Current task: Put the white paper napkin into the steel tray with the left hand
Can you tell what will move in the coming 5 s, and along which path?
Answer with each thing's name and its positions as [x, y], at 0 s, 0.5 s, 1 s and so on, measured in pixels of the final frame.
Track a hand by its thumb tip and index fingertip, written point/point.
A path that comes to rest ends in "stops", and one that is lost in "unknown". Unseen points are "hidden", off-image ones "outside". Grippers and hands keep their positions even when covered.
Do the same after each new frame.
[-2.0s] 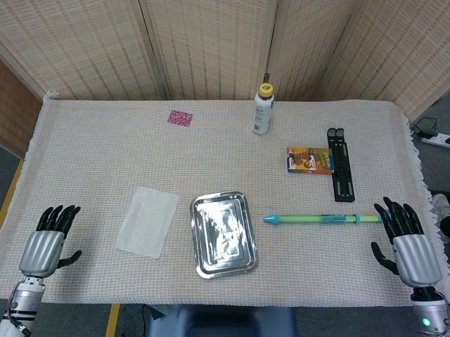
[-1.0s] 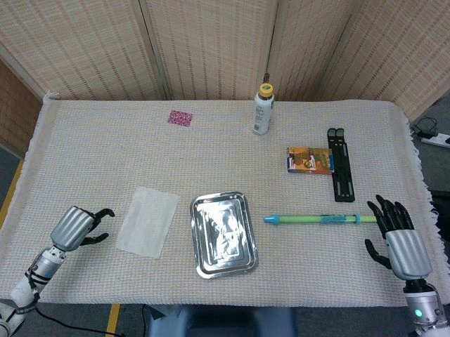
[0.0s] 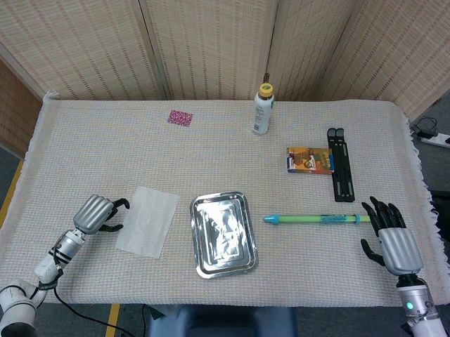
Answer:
white paper napkin: [148, 222] [148, 222] [153, 223] [158, 223] [162, 223] [165, 222] [164, 223] [160, 224] [155, 220] [155, 212] [177, 216]
left robot hand: [122, 226]/[129, 208] [116, 222]/[121, 204] [127, 228]/[133, 209] [131, 228]/[136, 210] [139, 232]/[146, 213] [143, 226]/[150, 216] [143, 220]/[150, 218] [141, 218]/[146, 218] [136, 212]/[142, 213] [143, 200]/[148, 201] [173, 204]/[178, 206]
right robot hand: [363, 239]/[362, 203] [360, 242]/[359, 205] [356, 245]/[355, 208] [357, 245]/[356, 208] [359, 244]/[358, 207] [359, 244]/[359, 206] [359, 244]/[359, 206] [357, 245]/[356, 208] [356, 244]/[356, 207] [356, 246]/[354, 209] [358, 249]/[358, 210]

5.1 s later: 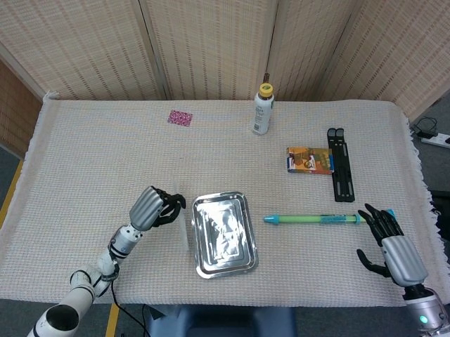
white paper napkin: [181, 216] [217, 216] [230, 230] [227, 234] [225, 234] [224, 234] [217, 234] stops
left robot hand: [179, 204]/[184, 207] [213, 205]/[218, 207] [222, 223]/[226, 225] [214, 229]/[220, 227] [208, 233]/[218, 223] [204, 238]/[222, 208] [189, 231]/[205, 204] [181, 234]/[197, 212] [182, 249]/[201, 245] [193, 254]/[211, 250] [187, 253]/[205, 248]
right robot hand: [358, 250]/[359, 211] [365, 246]/[367, 206] [376, 243]/[382, 202] [375, 244]/[381, 203] [373, 244]/[380, 203] [373, 246]/[379, 204] [371, 248]/[375, 206] [367, 249]/[372, 208] [362, 251]/[365, 209] [363, 252]/[366, 211] [359, 254]/[361, 213]

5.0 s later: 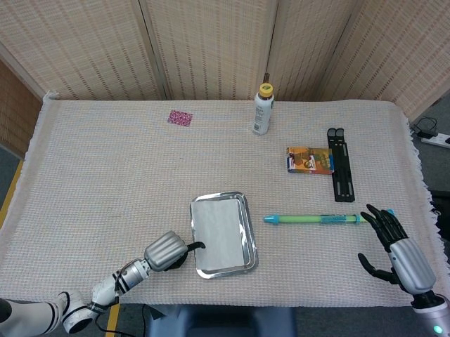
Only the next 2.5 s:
left robot hand: [187, 253]/[205, 248] [189, 256]/[205, 252] [195, 257]/[210, 254] [198, 257]/[214, 253] [197, 257]/[212, 253] [198, 256]/[216, 248]
right robot hand: [359, 254]/[361, 213] [364, 255]/[368, 213] [369, 256]/[375, 213] [370, 256]/[377, 214] [369, 256]/[376, 214] [367, 256]/[373, 214]

